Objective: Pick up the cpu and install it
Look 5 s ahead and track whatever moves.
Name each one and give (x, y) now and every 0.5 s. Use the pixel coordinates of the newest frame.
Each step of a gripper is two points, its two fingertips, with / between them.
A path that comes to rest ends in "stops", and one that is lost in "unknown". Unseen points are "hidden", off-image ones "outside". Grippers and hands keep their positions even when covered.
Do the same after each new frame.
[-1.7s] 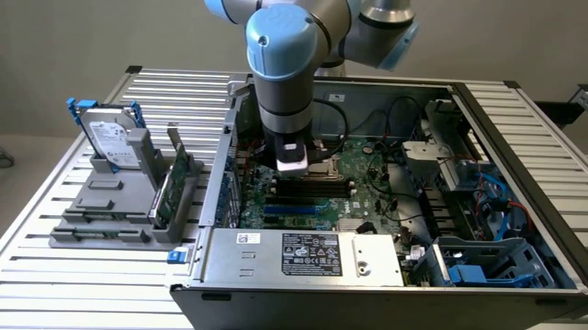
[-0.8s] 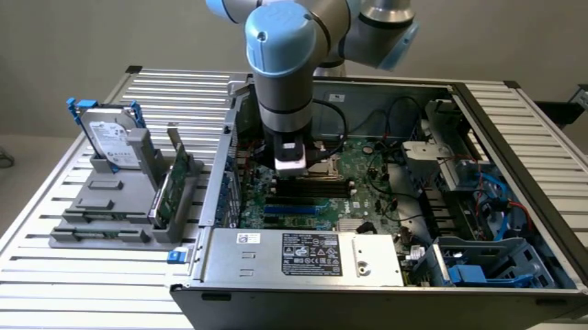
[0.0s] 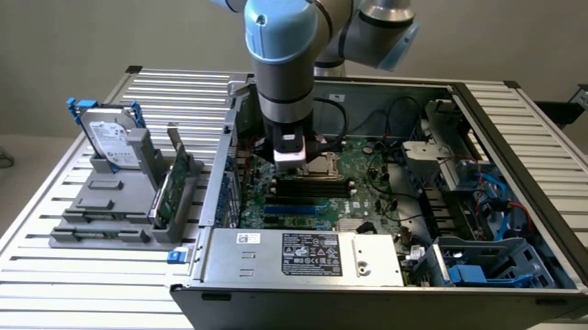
gripper: (293, 171)/(293, 171) (293, 166)/(293, 166) (293, 157)/(293, 157) (292, 152)/(292, 152) (291, 149)/(291, 149) (289, 147)/(289, 147) stops

